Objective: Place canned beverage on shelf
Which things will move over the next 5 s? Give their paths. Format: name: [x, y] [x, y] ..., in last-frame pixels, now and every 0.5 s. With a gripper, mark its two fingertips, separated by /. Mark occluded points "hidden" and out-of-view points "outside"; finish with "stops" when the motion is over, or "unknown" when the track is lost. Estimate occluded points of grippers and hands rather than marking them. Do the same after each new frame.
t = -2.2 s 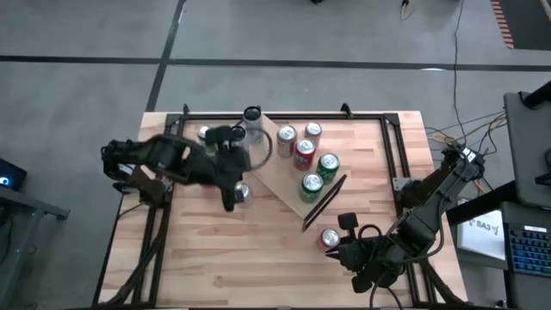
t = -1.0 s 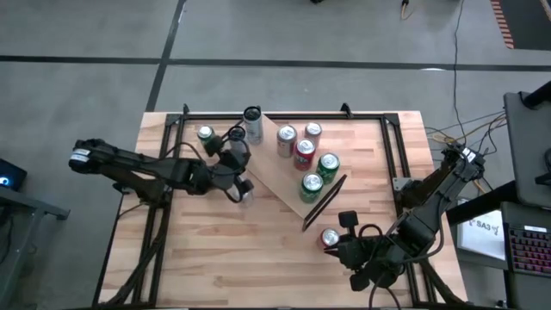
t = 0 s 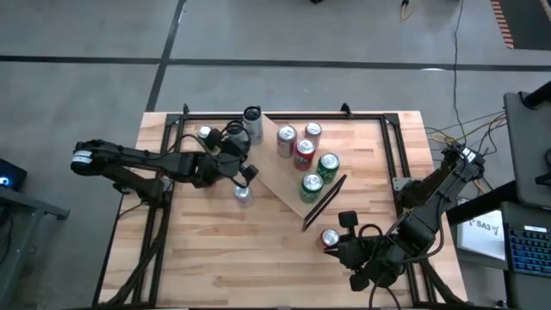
robot's left gripper: [249, 141]/[249, 141] [250, 143]/[250, 143] [253, 150]/[253, 150] [248, 145]/[248, 145] [252, 149]/[252, 149] [252, 141]/[252, 141] [230, 117]/[230, 117] [224, 115]/[224, 115] [227, 122]/[227, 122] [229, 125]/[229, 125] [227, 130]/[227, 130]

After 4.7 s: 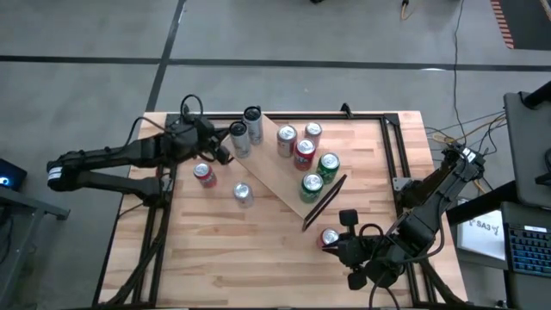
robot's left gripper: [230, 129]/[230, 129] [227, 135]/[227, 135] [235, 164]/[235, 164] [252, 163]/[252, 163] [257, 150]/[257, 150] [254, 145]/[254, 145] [252, 142]/[252, 142] [251, 141]/[251, 141] [259, 160]/[259, 160] [265, 233]/[265, 233] [257, 234]/[257, 234]

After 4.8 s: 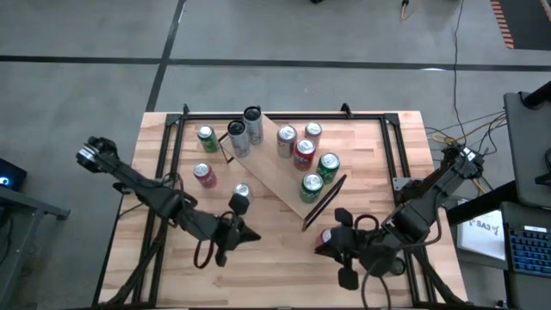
red Fanta can: [327, 240] [327, 240] [327, 240] [327, 240] [327, 240] [327, 240] hidden hidden hidden [296, 260] [289, 255]
robot's left gripper: [260, 239]/[260, 239] [253, 223]/[253, 223] [254, 215]/[254, 215] [255, 216]/[255, 216] [255, 216]/[255, 216] [256, 217]/[256, 217] [256, 217]/[256, 217] [256, 217]/[256, 217] [259, 219]/[259, 219] [266, 236]/[263, 247] [275, 246]/[267, 267]
robot's right gripper: [316, 252]/[316, 252] [334, 246]/[334, 246] [347, 233]/[347, 233] [339, 241]/[346, 229] [330, 243]/[342, 224] [326, 245]/[338, 226] [324, 248]/[334, 228] [326, 246]/[333, 231] [312, 266]/[311, 246] [298, 265]/[291, 247] [294, 260]/[285, 243]

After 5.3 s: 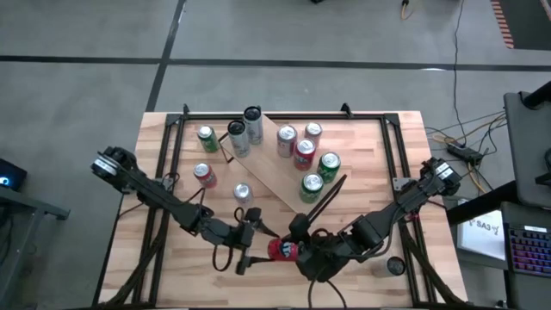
red Fanta can: [287, 251] [288, 253] [282, 244] [281, 239] [279, 239] [273, 233] [261, 216] [248, 200] [246, 197] [248, 196] [249, 194]
robot's left gripper: [279, 238]/[274, 260] [282, 240]/[278, 262] [283, 233]/[279, 259] [284, 230]/[280, 257] [282, 228]/[281, 248] [274, 222]/[275, 243] [260, 200]/[263, 223] [250, 185]/[252, 208] [249, 180]/[253, 203] stops
robot's right gripper: [291, 256]/[283, 241] [290, 254]/[281, 238] [287, 251]/[279, 234] [283, 243]/[277, 226] [282, 244]/[275, 227] [285, 240]/[279, 215] [293, 223]/[297, 191] [264, 212]/[275, 181] [246, 213]/[258, 183] [238, 205]/[249, 174] [239, 200]/[248, 178]

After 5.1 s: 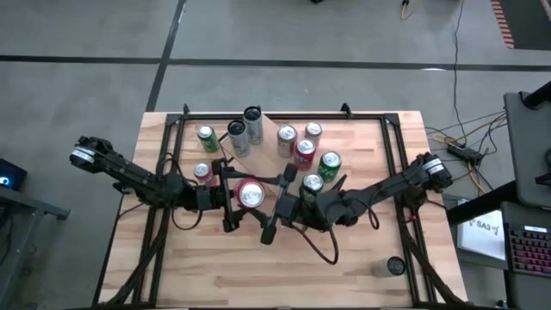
red Fanta can: [250, 194] [262, 183] [264, 164] [265, 163] [265, 166] [261, 166] [259, 171] [259, 168] [260, 169] stops
robot's left gripper: [253, 177]/[258, 205] [252, 172]/[259, 202] [238, 160]/[246, 190] [225, 155]/[231, 186] [225, 155]/[231, 185] [226, 156]/[231, 186] [226, 156]/[231, 186] [226, 156]/[231, 186] [227, 158]/[233, 188] [248, 163]/[252, 191] [257, 160]/[261, 188]
robot's right gripper: [240, 198]/[249, 176] [252, 186]/[262, 164] [252, 166]/[262, 146] [256, 168]/[267, 151] [255, 171]/[265, 155] [252, 169]/[264, 154] [249, 170]/[260, 155] [253, 172]/[262, 157] [254, 172]/[263, 156] [253, 178]/[262, 161] [253, 179]/[261, 163]

